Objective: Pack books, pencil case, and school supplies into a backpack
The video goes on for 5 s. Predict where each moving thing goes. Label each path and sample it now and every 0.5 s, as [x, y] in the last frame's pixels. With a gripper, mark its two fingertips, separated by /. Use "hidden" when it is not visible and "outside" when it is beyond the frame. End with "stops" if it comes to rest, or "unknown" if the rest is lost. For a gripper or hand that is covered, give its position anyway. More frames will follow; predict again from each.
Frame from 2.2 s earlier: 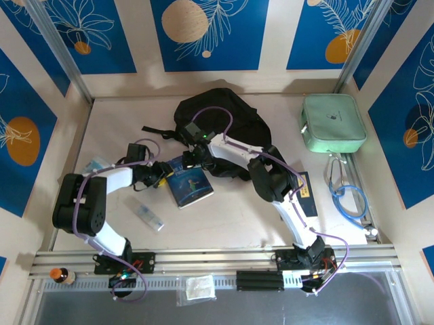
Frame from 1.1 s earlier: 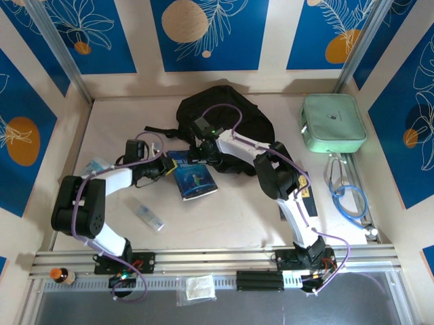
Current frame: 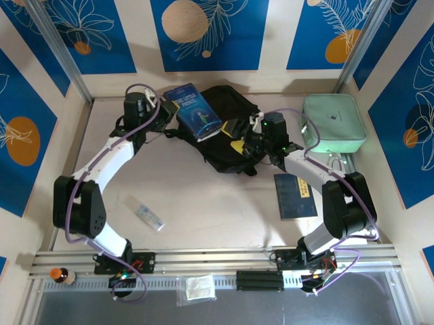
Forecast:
blue Little Prince book: [193, 112] [215, 102] [221, 106] [226, 110] [232, 114] [271, 124] [285, 131] [288, 133] [292, 134] [296, 136] [297, 139]
left gripper: [178, 107]/[176, 110] [199, 102]/[197, 104] [200, 105]/[196, 112] [201, 109]/[194, 120] [202, 112]/[192, 128] [237, 142]/[224, 147] [246, 161]/[233, 163] [245, 166]/[234, 168] [240, 157]/[232, 159] [234, 144]/[229, 145] [229, 129]/[227, 130]
right gripper: [222, 129]/[231, 144] [224, 121]/[226, 142] [231, 121]/[233, 136] [238, 121]/[240, 130] [245, 121]/[247, 124] [280, 132]/[282, 135] [291, 138]/[293, 140] [293, 140]/[295, 142] [295, 142]/[298, 144] [300, 144]/[302, 146] [301, 147]/[303, 149]

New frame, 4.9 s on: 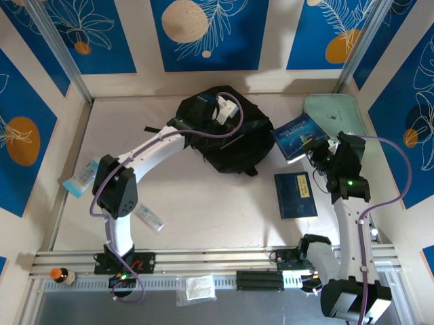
black backpack: [225, 129] [227, 129] [227, 129] [226, 129] [226, 129] [226, 130] [226, 130] [226, 131] [215, 133] [202, 135] [192, 137]
blue Little Prince book: [300, 137] [268, 143] [249, 140] hidden hidden hidden hidden hidden hidden hidden hidden
left gripper: [230, 133]/[227, 134] [234, 123]/[231, 125] [234, 120]/[232, 122] [232, 120]/[230, 122] [231, 122]/[228, 122] [232, 132]/[226, 124] [233, 140]/[223, 126] [229, 142]/[217, 130] [221, 139]/[210, 131] [211, 135]/[203, 132] [207, 132]/[201, 133]
right gripper: [303, 146]/[305, 148] [277, 146]/[279, 148] [257, 141]/[259, 143] [244, 137]/[247, 140] [235, 136]/[237, 139] [235, 137]/[238, 141] [240, 138]/[243, 144] [266, 140]/[270, 145] [271, 148]/[279, 156] [272, 157]/[285, 169] [271, 163]/[286, 177]

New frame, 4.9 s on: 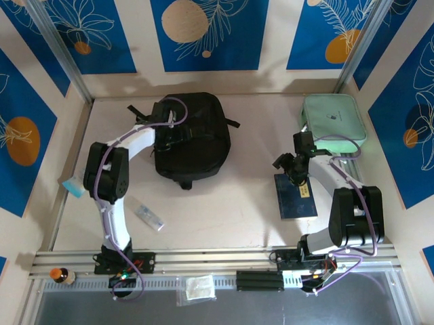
dark blue book with yellow label: [296, 196] [284, 183] [274, 173] [274, 173] [270, 173] [263, 172] [261, 171] [260, 169] [255, 169] stops
left gripper: [203, 131]/[197, 133] [221, 133]/[215, 136] [240, 137]/[232, 143] [258, 151]/[245, 158] [261, 159]/[249, 164] [258, 160]/[246, 166] [256, 157]/[245, 165] [254, 156]/[249, 160] [256, 157]/[252, 161] [251, 161]/[246, 166] [247, 165]/[241, 169]
right gripper: [273, 165]/[289, 179] [264, 156]/[277, 172] [261, 149]/[272, 166] [272, 157]/[284, 169] [270, 164]/[281, 172] [264, 163]/[275, 172] [263, 162]/[274, 173] [264, 162]/[274, 172] stops

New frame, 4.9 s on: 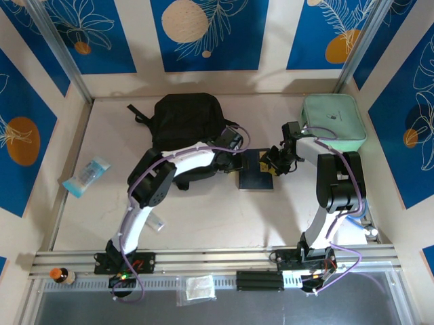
dark blue book with yellow label: [255, 169] [255, 169] [256, 169] [258, 166] [250, 158] [242, 149] [230, 130] [220, 115] [231, 115] [243, 116] [254, 120]
left gripper: [248, 165]/[241, 169] [247, 165]/[240, 170] [249, 164]/[242, 169] [249, 160]/[246, 163] [244, 154]/[241, 158] [239, 149]/[237, 152] [228, 133]/[226, 135] [219, 119]/[217, 122] [216, 127]/[213, 130] [212, 137]/[207, 140] [215, 146]/[210, 149]
right gripper: [260, 160]/[270, 171] [265, 163]/[274, 170] [264, 167]/[274, 172] [266, 166]/[275, 171] [263, 159]/[273, 167] [260, 152]/[271, 163] [245, 137]/[252, 153] [231, 124]/[234, 141] [239, 125]/[240, 136] [249, 126]/[251, 132] [258, 131]/[260, 133]

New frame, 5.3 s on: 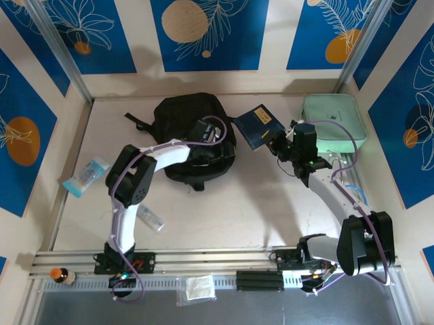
black backpack: [195, 138] [204, 139] [205, 139] [205, 139] [205, 139] [205, 139] [205, 139] [205, 139] [205, 139] [205, 135] [204, 134]
dark blue book with yellow label: [259, 127] [270, 127] [277, 130] [279, 131] [279, 131] [280, 133] [282, 135] [269, 147] [243, 156] [222, 145] [210, 139]
left gripper: [224, 151]/[220, 153] [237, 150]/[229, 151] [231, 161]/[219, 161] [218, 175]/[207, 175] [220, 175]/[209, 176] [218, 174]/[214, 174] [214, 155]/[210, 156] [204, 132]/[201, 134] [204, 123]/[202, 125] [206, 124]/[204, 126] [207, 125]/[205, 127]
right gripper: [264, 137]/[266, 139] [272, 137]/[274, 139] [278, 139]/[280, 142] [280, 141]/[282, 143] [280, 141]/[282, 143] [281, 142]/[283, 144] [284, 145]/[286, 147] [274, 155]/[276, 157] [250, 162]/[252, 164] [230, 148]/[232, 150] [217, 143]/[219, 145]

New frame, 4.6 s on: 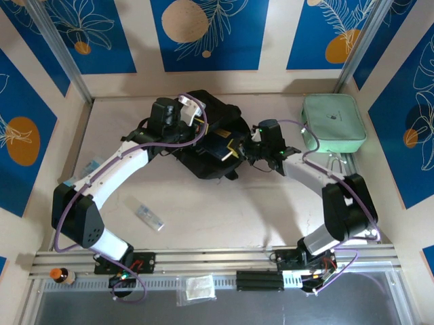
black backpack: [205, 135] [204, 134] [204, 134] [204, 134] [204, 134] [205, 134] [212, 139] [212, 139] [213, 139] stops
dark blue book with yellow label: [220, 144] [209, 139] [208, 141] [208, 141] [207, 141] hidden hidden hidden hidden hidden hidden
left gripper: [206, 124]/[204, 126] [207, 125]/[205, 127] [207, 126]/[205, 128] [208, 126]/[206, 128] [208, 127]/[206, 129] [208, 127]/[206, 129] [212, 129]/[210, 131] [198, 139]/[195, 143] [184, 150]/[180, 155] [185, 147]/[182, 151] [186, 145]/[182, 149]
right gripper: [228, 146]/[230, 148] [215, 143]/[217, 145] [220, 146]/[223, 150] [220, 147]/[225, 148] [216, 145]/[221, 146] [207, 140]/[212, 142] [228, 142]/[232, 145] [239, 144]/[243, 148] [250, 146]/[255, 150] [247, 153]/[251, 157] [246, 160]/[251, 162]

